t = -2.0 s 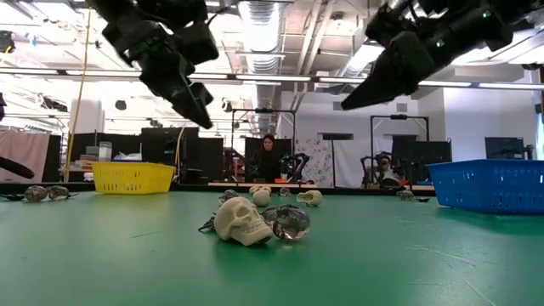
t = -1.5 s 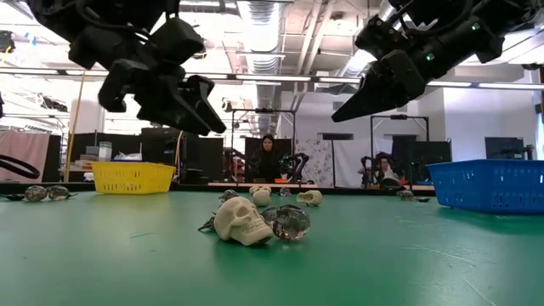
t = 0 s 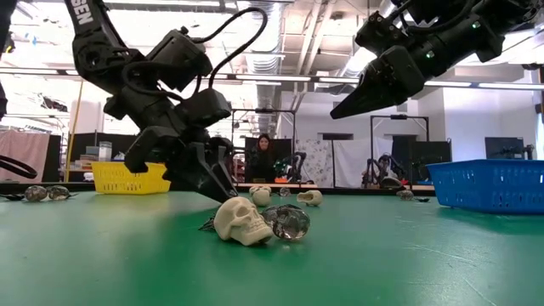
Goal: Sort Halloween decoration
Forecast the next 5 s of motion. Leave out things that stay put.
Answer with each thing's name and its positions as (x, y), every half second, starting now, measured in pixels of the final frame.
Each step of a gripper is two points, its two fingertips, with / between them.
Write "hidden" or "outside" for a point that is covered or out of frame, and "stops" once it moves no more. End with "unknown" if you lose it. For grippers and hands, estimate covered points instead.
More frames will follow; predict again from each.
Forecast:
black toy spider: (13, 197) (13, 197) (13, 197) (13, 197) (13, 197) (13, 197) (13, 197) (13, 197) (13, 197) (25, 182) (109, 120)
robot's left gripper: (235, 195)/(227, 197) (230, 215)/(225, 216) (121, 77)/(110, 64) outside outside outside (27, 173)/(8, 174) (20, 194)/outside (11, 202)/outside (6, 193)/(6, 193) (130, 114)/(130, 114)
robot's right gripper: (331, 116)/(331, 116) (331, 115)/(331, 115) (331, 114)/(331, 115) (330, 114)/(330, 114) (330, 114)/(330, 115) (329, 117)/(330, 117) (331, 120)/(331, 119) (333, 124)/(333, 123) (333, 124)/(333, 123) (333, 124)/(333, 122) (351, 109)/(349, 108)

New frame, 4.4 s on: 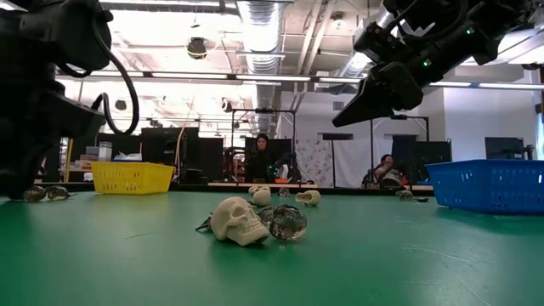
black toy spider: (14, 196) (65, 128) (281, 86) (456, 105) hidden hidden hidden hidden hidden hidden hidden
robot's left gripper: (7, 202)/(6, 202) (74, 129)/(74, 129) (288, 72)/(288, 72) (458, 85)/(458, 85) (505, 119)/(508, 118) (374, 105)/(374, 102) (251, 83)/(250, 81) (208, 69)/(206, 70) (205, 70)/(201, 70) stops
robot's right gripper: (333, 124)/(333, 122) (344, 119)/(342, 118) (376, 60)/(375, 66) (395, 55)/(394, 61) (418, 50)/(415, 57) (418, 45)/(415, 53) (452, 69)/(447, 87) outside outside outside outside

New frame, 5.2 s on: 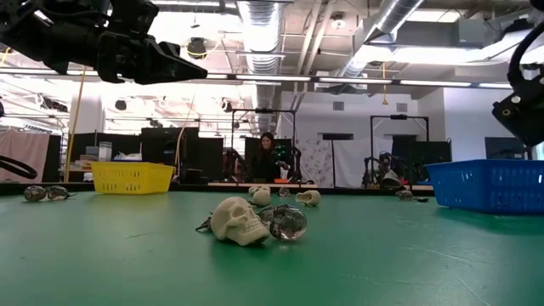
small white skull: hidden hidden (399, 106) (209, 107) hidden hidden hidden hidden hidden hidden hidden
clear crystal ball ornament: (284, 192) (284, 192) (284, 192) (284, 192) (284, 192) (284, 192) (284, 192) (284, 192) (285, 192) (279, 183) (210, 132)
robot's left gripper: (205, 71)/(201, 71) (205, 71)/(201, 71) (193, 91)/(194, 93) (162, 77)/(166, 77) (162, 78)/(166, 78) (162, 79)/(165, 80) (165, 81)/(168, 81) (166, 80)/(168, 80) (166, 80)/(168, 81) (164, 66)/(164, 65) (164, 64)/(163, 63)
robot's right gripper: outside outside (374, 109)/(379, 115) (204, 100)/(209, 104) (153, 122)/(158, 126) (147, 128)/(157, 136) (247, 143)/(255, 147) (279, 182)/(289, 182) (282, 193)/(292, 193) (279, 189)/(283, 189) (224, 130)/(228, 133)

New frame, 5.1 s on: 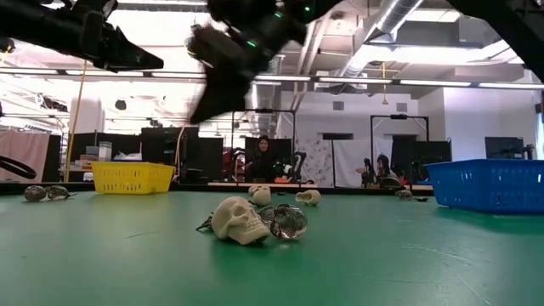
robot's left gripper: (164, 64)/(163, 63) (165, 57)/(165, 55) (165, 58)/(164, 56) (165, 57)/(164, 55) (165, 57)/(164, 55) (164, 60)/(163, 58) (154, 30)/(148, 23) outside outside outside outside
robot's right gripper: (182, 117)/(186, 121) outside outside outside outside outside (180, 15)/(180, 50) (352, 25)/(342, 41) (397, 44)/(378, 66) (392, 46)/(374, 68) (372, 58)/(360, 75)

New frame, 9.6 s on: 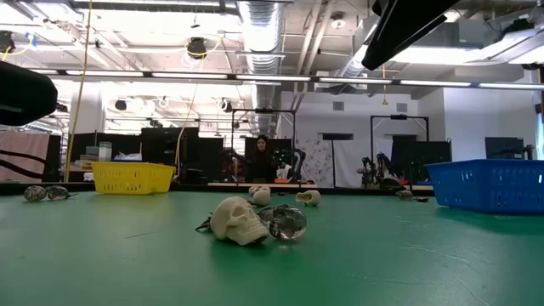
robot's left gripper: outside outside outside outside outside outside outside outside outside outside (147, 107)/(128, 111)
robot's right gripper: (382, 49)/(367, 70) (382, 49)/(367, 70) (381, 49)/(366, 70) (382, 49)/(367, 69) (382, 49)/(367, 69) (381, 48)/(366, 69) (379, 45)/(364, 67) (377, 40)/(362, 64) (378, 44)/(363, 66) (343, 74)/(331, 85) (289, 95)/(289, 97)

